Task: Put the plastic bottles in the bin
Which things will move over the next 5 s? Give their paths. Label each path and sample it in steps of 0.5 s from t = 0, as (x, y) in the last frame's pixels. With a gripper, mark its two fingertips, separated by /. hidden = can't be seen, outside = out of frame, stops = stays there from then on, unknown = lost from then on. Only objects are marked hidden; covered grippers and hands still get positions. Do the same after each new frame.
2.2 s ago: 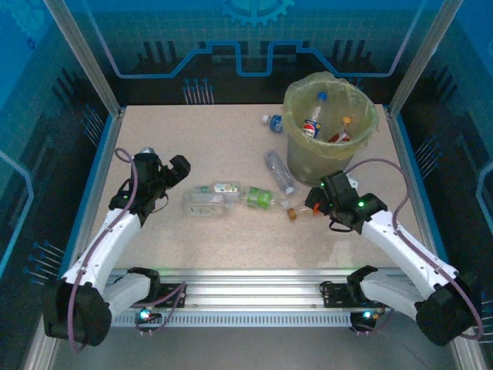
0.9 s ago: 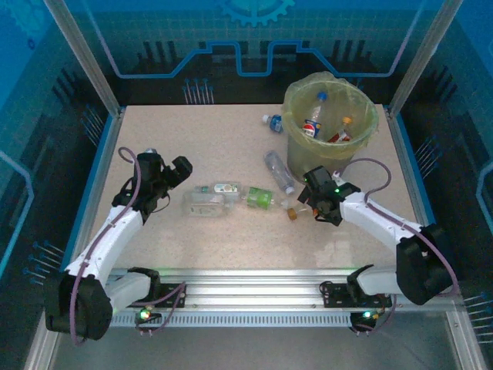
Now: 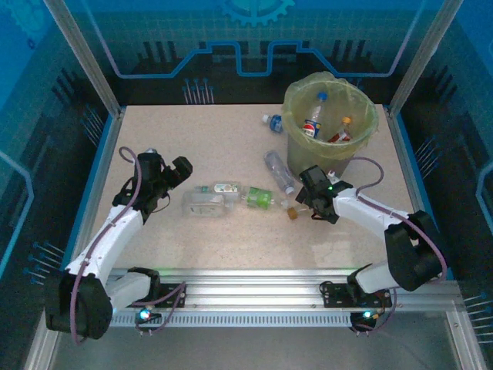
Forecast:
orange-label bottle with brown cap: (316, 207) (318, 209) (320, 211) (319, 210) (305, 194) (295, 161) (303, 116) (321, 99) (327, 104) (322, 118) (319, 130)
robot's right gripper: (307, 198)/(329, 212) (311, 204)/(333, 217) (315, 212)/(331, 220) (313, 211)/(327, 216) (296, 193)/(312, 194) (278, 157)/(294, 156) (291, 104)/(307, 106) (322, 91)/(338, 95) (324, 96)/(340, 101) (318, 110)/(334, 115) (311, 114)/(338, 123)

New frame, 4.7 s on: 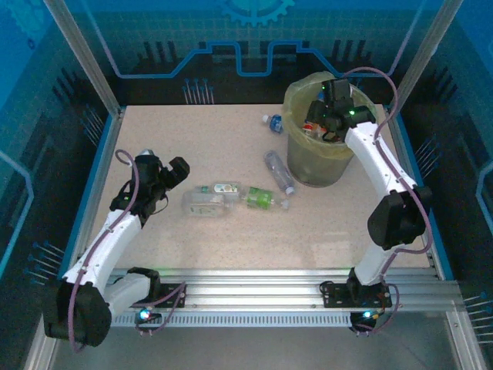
robot's right gripper: (315, 113)/(334, 120) (311, 113)/(339, 122) (313, 110)/(343, 116) (278, 132)/(309, 125) (251, 187)/(273, 166) (251, 203)/(267, 180) (253, 201)/(267, 180) (253, 207)/(265, 185) (253, 209)/(266, 189) (255, 211)/(267, 195) (257, 207)/(265, 198)

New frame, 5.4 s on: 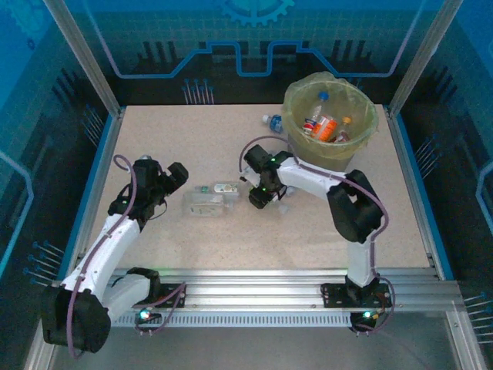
green-label bottle: (263, 196) (282, 160) (300, 124) (314, 97) (310, 107) (305, 117) stops
robot's right gripper: (258, 203)/(267, 193) (251, 174)/(261, 164) (281, 106)/(297, 102) (311, 93)/(326, 97) (305, 101)/(319, 105) (296, 105)/(323, 112) (284, 101)/(316, 99) (245, 140)/(272, 123) (249, 170)/(270, 152) (262, 180)/(280, 164) (265, 178)/(282, 164)

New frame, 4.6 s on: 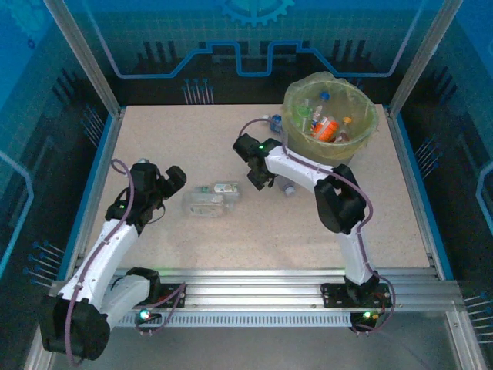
clear bluish bottle with white cap: (279, 172) (278, 174) (278, 176) (275, 179) (270, 178) (264, 153) (301, 98) (307, 94) (324, 100) (334, 107) (339, 112)
robot's right gripper: (264, 180)/(281, 165) (265, 177)/(282, 163) (261, 179)/(279, 167) (258, 181)/(272, 172) (259, 184)/(266, 180) (255, 149)/(263, 145) (293, 89)/(303, 86) (300, 80)/(309, 76) (312, 86)/(321, 83) (337, 88)/(346, 85) (322, 107)/(350, 98)

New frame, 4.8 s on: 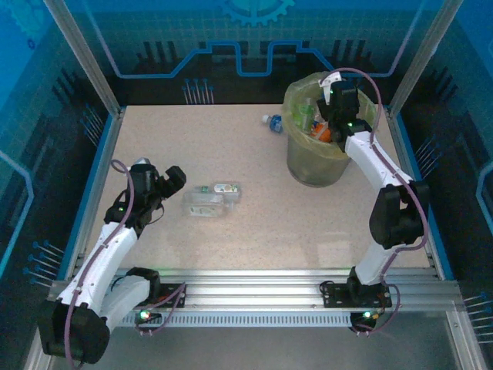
wide clear square bottle: (206, 204) (206, 204) (206, 204) (206, 204) (206, 204) (206, 204) (206, 204) (206, 207) (205, 210) (220, 189) (277, 121)
robot's left gripper: (156, 189)/(177, 174) (156, 187)/(178, 172) (155, 186)/(178, 170) (161, 186)/(183, 170) (165, 185)/(187, 169) (156, 188)/(176, 170) (152, 187)/(171, 168) (152, 186)/(171, 167) (152, 186)/(170, 167) (152, 184)/(170, 165) (168, 187)/(187, 170)
robot's right gripper: (328, 100)/(347, 94) (325, 101)/(356, 93) (309, 100)/(342, 92) (273, 127)/(304, 110) (221, 181)/(238, 155) (205, 211)/(216, 185) (196, 210)/(205, 185) (197, 218)/(204, 196) (202, 222)/(206, 210) (207, 201)/(212, 188) (273, 117)/(287, 109)

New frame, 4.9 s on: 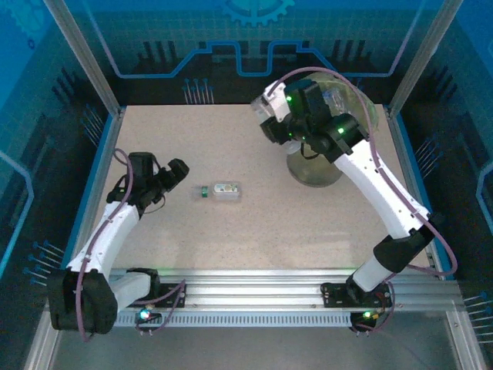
wide clear square bottle: (273, 122) (293, 116) (312, 111) (319, 116) (323, 123) (324, 126) (324, 126) (324, 126) (324, 126) hidden hidden
robot's left gripper: (165, 187)/(183, 169) (170, 187)/(189, 171) (169, 187)/(189, 171) (168, 187)/(188, 170) (168, 187)/(188, 170) (169, 188)/(189, 171) (176, 197)/(198, 182) (194, 205)/(215, 188) (200, 203)/(219, 184) (205, 198)/(222, 178) (212, 198)/(230, 180)
robot's right gripper: (266, 125)/(279, 115) (302, 94)/(316, 87) (320, 91)/(332, 84) (313, 108)/(333, 94) (309, 99)/(326, 91) (319, 106)/(327, 103) (310, 106)/(322, 103) (298, 109)/(328, 100) (297, 122)/(328, 113) (290, 133)/(320, 123) (289, 135)/(319, 126)

